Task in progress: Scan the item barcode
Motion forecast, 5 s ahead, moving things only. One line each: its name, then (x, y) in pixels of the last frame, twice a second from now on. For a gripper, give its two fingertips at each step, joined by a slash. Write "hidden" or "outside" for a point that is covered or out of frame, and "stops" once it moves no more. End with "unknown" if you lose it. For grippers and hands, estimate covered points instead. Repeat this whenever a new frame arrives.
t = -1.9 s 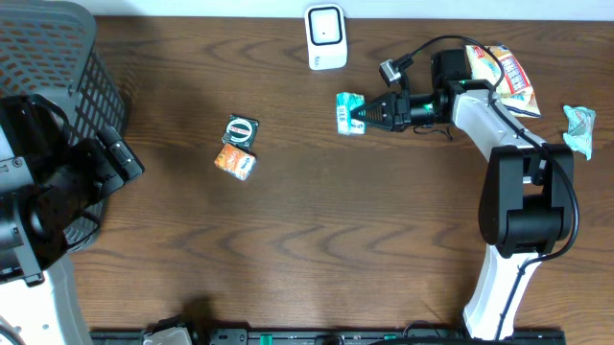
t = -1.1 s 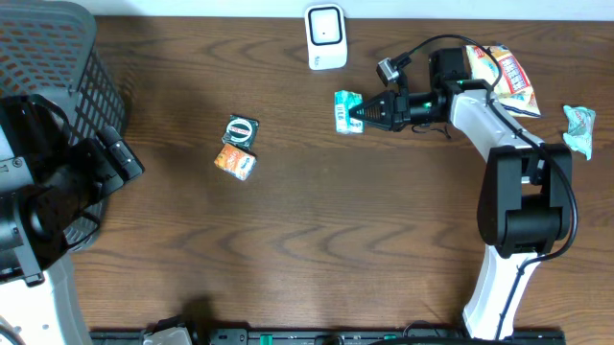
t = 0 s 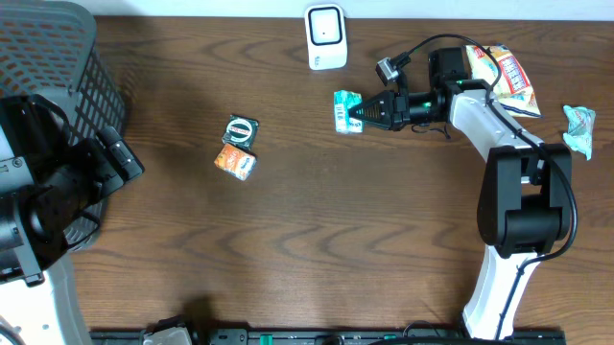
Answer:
teal tissue pack: (348, 112) (348, 112) (350, 106) (347, 89) hidden hidden hidden hidden hidden (556, 147) (562, 162)
robot's right gripper: (349, 113)/(349, 113) (349, 113)/(349, 113) (337, 126)/(337, 126) (349, 85)/(349, 85) outside (329, 2)/(329, 2) (327, 19)/(327, 19) (359, 12)/(359, 12) (514, 52)/(514, 52) (544, 94)/(558, 95) (508, 81)/(543, 87)

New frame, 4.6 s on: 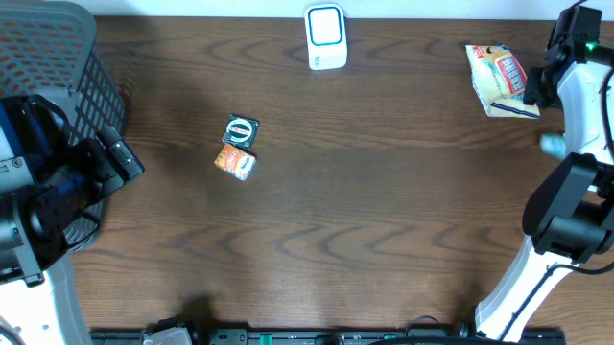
teal tissue pack: (556, 147) (564, 165) (571, 184) stops
orange tissue pack: (235, 162) (235, 162) (235, 162) (247, 172) (260, 181) (268, 186) (272, 188) (275, 183) (320, 138) (352, 106) (358, 100)
robot's right gripper: (537, 95)/(567, 99) (484, 75)/(516, 80) (342, 70)/(363, 69) (224, 137)/(245, 123) (253, 166)/(253, 166) (283, 169)/(309, 159) (269, 186)/(288, 179) (276, 188)/(276, 188) (329, 125)/(329, 125) (371, 102)/(371, 102) (366, 115)/(366, 115)

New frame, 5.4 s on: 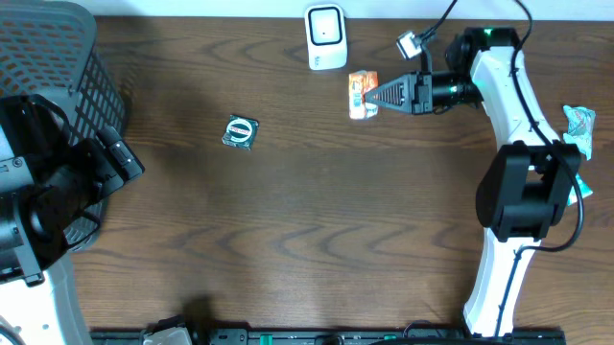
orange tissue pack: (363, 95) (349, 95) (342, 87) (343, 74) hidden hidden hidden hidden (562, 142) stops
robot's right gripper: (366, 95)/(366, 95) (354, 96)/(354, 96) (341, 105)/(341, 105) (357, 5)/(357, 5) (325, 7)/(325, 7) (333, 10)/(333, 10) (472, 4)/(472, 4) (550, 84)/(567, 87) (491, 72)/(522, 80) (329, 52)/(349, 55) (241, 109)/(271, 110)

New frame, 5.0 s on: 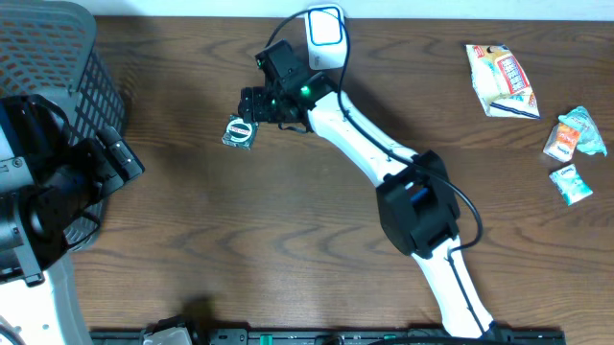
dark green box with white ring logo: (241, 131) (241, 131) (243, 132) (256, 137) (269, 143) (281, 146) (295, 152) (306, 158) (306, 161) (318, 146) (348, 105)
robot's right gripper: (241, 109)/(271, 110) (243, 125)/(262, 126) (260, 135)/(262, 135) (329, 140)/(330, 140) (257, 126)/(300, 122) (267, 147)/(294, 147) (289, 168)/(318, 166) (280, 153)/(321, 146) (289, 158)/(314, 154) (301, 152)/(324, 155) (343, 81)/(350, 103)

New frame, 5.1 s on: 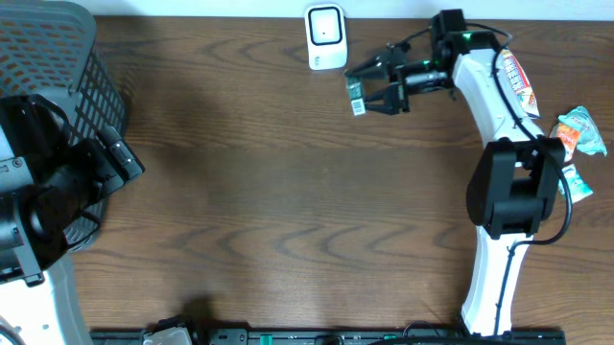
dark green box with white ring logo: (356, 95) (357, 90) (343, 93) hidden hidden hidden hidden hidden hidden (499, 94) (499, 94)
robot's right gripper: (349, 74)/(353, 98) (348, 71)/(351, 96) (335, 75)/(341, 99) (323, 73)/(339, 88) outside outside (316, 8)/(340, 6) outside (511, 47)/(557, 57) (503, 45)/(557, 59) (490, 135)/(553, 149)

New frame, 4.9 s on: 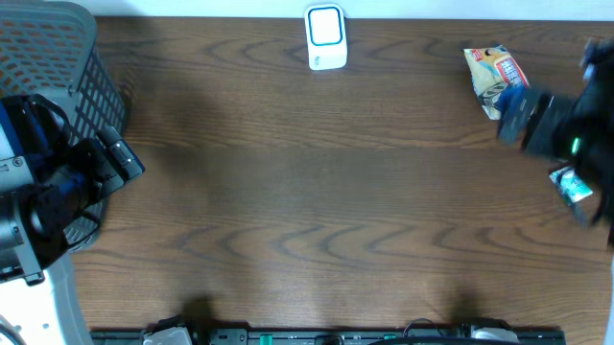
robot's right gripper: (500, 104)/(563, 120) (475, 209)/(534, 221) (471, 235)/(531, 248) (452, 209)/(507, 209) (440, 206)/(493, 200) (437, 195)/(490, 188) (439, 197)/(490, 193) stops

